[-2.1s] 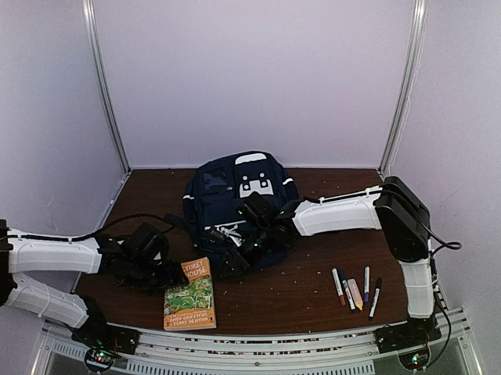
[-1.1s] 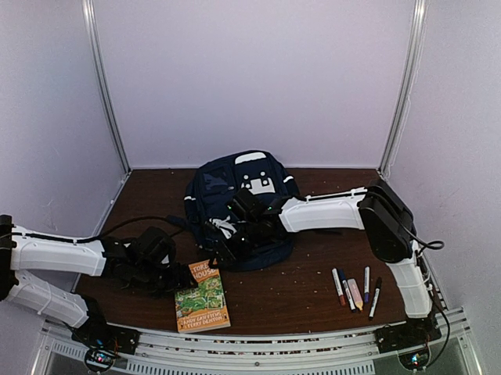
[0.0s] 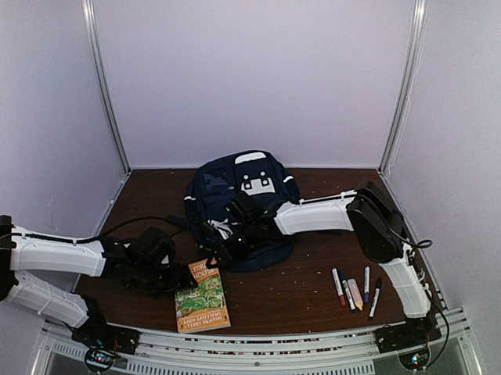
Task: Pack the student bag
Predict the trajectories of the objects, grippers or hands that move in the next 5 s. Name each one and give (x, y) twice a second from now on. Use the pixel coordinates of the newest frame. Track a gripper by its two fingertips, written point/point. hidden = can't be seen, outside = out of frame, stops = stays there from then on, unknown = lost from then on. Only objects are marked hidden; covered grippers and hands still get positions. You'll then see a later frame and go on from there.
orange paperback book: (201, 297) (201, 295) (201, 294) (201, 292) (199, 281) (190, 259) (221, 199) (252, 175) (260, 166) (264, 162) (265, 169)
robot's left gripper: (177, 293)/(197, 285) (167, 289)/(190, 280) (169, 286)/(188, 279) (181, 284)/(190, 280) (180, 277)/(183, 276) (170, 243)/(173, 242) (201, 183)/(206, 182) (240, 158)/(243, 155) (243, 145)/(244, 142) (244, 148)/(245, 145) (243, 155)/(245, 152)
robot's right gripper: (209, 266)/(212, 264) (207, 266)/(208, 265) (204, 263)/(204, 263) (202, 261)/(202, 261) (219, 259)/(223, 257) (240, 229)/(247, 224) (272, 186)/(279, 182) (269, 186)/(280, 187) (267, 171)/(263, 182) (272, 166)/(269, 171) (271, 173)/(270, 176)

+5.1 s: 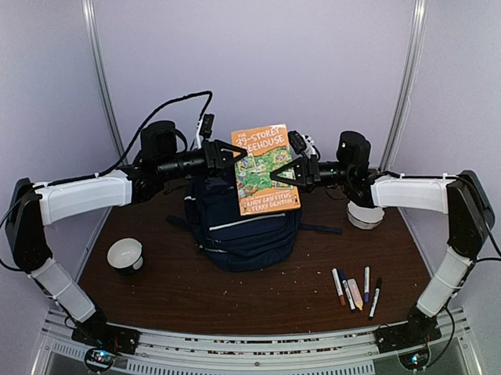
orange paperback book: (265, 170) (307, 167) (342, 185) (347, 187) (347, 187) (347, 181) (347, 176) (315, 212) (281, 228) (264, 228) (258, 224)
navy blue backpack: (243, 211) (243, 211) (243, 211) (243, 211) (243, 211) (243, 211) (244, 210) (242, 205) (241, 202) stops
robot's left gripper: (242, 157)/(245, 153) (229, 174)/(243, 179) (263, 227)/(273, 244) (272, 234)/(283, 250) (274, 237)/(282, 250) (272, 236)/(277, 246) (270, 215)/(271, 216) (258, 181)/(259, 182) (257, 176)/(258, 177) (253, 169)/(254, 170) (250, 171)/(251, 172)
robot's right gripper: (272, 175)/(271, 178) (309, 173)/(311, 173) (348, 200)/(351, 199) (350, 195)/(352, 194) (349, 197)/(351, 196) (348, 198)/(350, 198) (351, 182)/(354, 183) (319, 216)/(321, 219) (281, 239)/(284, 244) (254, 214)/(255, 219) (254, 217)/(259, 223)

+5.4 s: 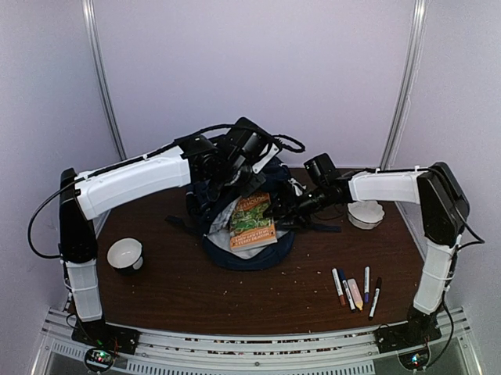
orange paperback book: (252, 221) (251, 223) (250, 224) (245, 220) (242, 214) (243, 211) hidden hidden hidden hidden hidden
navy blue backpack: (241, 202) (241, 203) (240, 204) (240, 204) (239, 204) (239, 205) (241, 210) (243, 214) stops
robot's left gripper: (251, 174)/(252, 175) (253, 178)/(254, 179) (254, 181)/(255, 182) (252, 181)/(253, 182) (251, 180)/(251, 181) (250, 180)/(251, 181) (260, 195)/(261, 196) (259, 225)/(273, 240) (190, 249)/(204, 260) (181, 252)/(192, 258) (188, 248)/(199, 257)
robot's right gripper: (265, 215)/(277, 225) (282, 233)/(282, 232) (269, 247)/(269, 247) (259, 247)/(259, 246) (257, 227)/(257, 227) (260, 235)/(261, 233) (298, 245)/(300, 235) (322, 209)/(329, 206) (313, 215)/(319, 213) stops

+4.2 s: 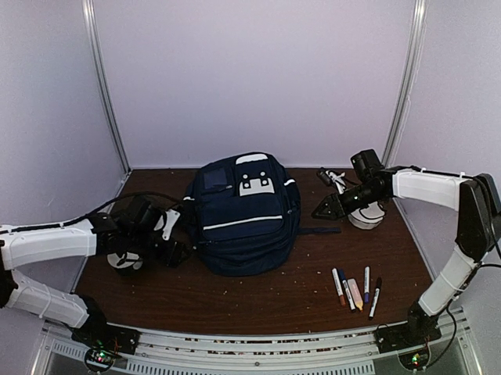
navy blue backpack: (243, 214) (243, 214) (243, 214) (243, 214) (243, 214) (241, 217) (236, 221) (234, 222) (232, 223) (231, 222) (225, 208)
robot's left gripper: (177, 250)/(191, 256) (180, 253)/(191, 259) (192, 251)/(199, 258) (195, 253)/(197, 254) (191, 256)/(192, 256) (196, 264)/(197, 265) (214, 274)/(214, 275) (234, 272)/(240, 286) (197, 250)/(208, 266) (198, 259)/(209, 277) (206, 260)/(215, 278)
robot's right gripper: (313, 215)/(319, 213) (312, 216)/(318, 213) (313, 216)/(318, 214) (315, 215)/(320, 213) (272, 215)/(276, 211) (245, 226)/(248, 225) (240, 228)/(242, 228) (247, 225)/(250, 225) (269, 255)/(272, 248) (256, 300)/(260, 295) (277, 251)/(283, 248)

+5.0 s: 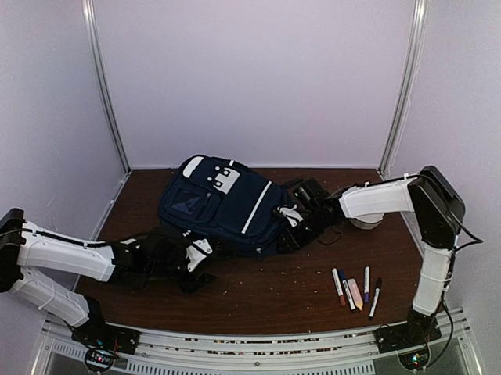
robot's left gripper: (206, 260)/(215, 278) (212, 253)/(223, 270) (214, 254)/(225, 270) (218, 250)/(228, 266) (235, 245)/(242, 265) (253, 248)/(256, 265) (260, 251)/(260, 252) (241, 253)/(241, 254) (221, 251)/(221, 252) (212, 252)/(212, 252) (198, 240)/(207, 251)
robot's right gripper: (277, 251)/(283, 248) (263, 266)/(272, 258) (255, 259)/(263, 253) (261, 258)/(261, 257) (270, 261)/(271, 260) (273, 264)/(274, 263) (274, 262)/(275, 261) (293, 248)/(294, 247) (296, 239)/(297, 238) (303, 244)/(303, 243) (298, 253)/(298, 252)

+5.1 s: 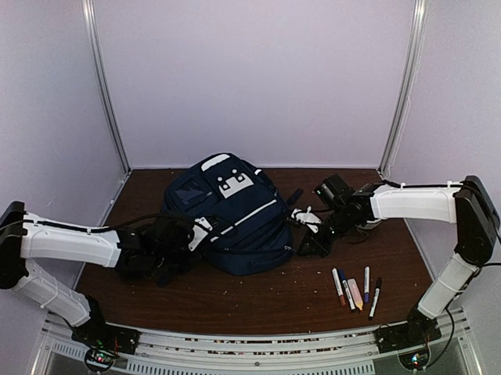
navy blue backpack: (229, 215) (229, 215) (229, 215) (230, 215) (232, 219) (235, 226) (236, 229) stops
robot's left gripper: (195, 238)/(205, 251) (247, 239)/(256, 256) (275, 246)/(281, 260) (277, 252)/(277, 252) (260, 257)/(260, 258) (238, 269)/(239, 271) (259, 245)/(269, 263) (284, 244)/(294, 262) (286, 239)/(293, 252) (286, 248)/(286, 248) (276, 256)/(276, 256)
robot's right gripper: (299, 253)/(299, 253) (299, 255)/(299, 255) (304, 252)/(304, 251) (304, 251)/(304, 251) (306, 242)/(307, 242) stops

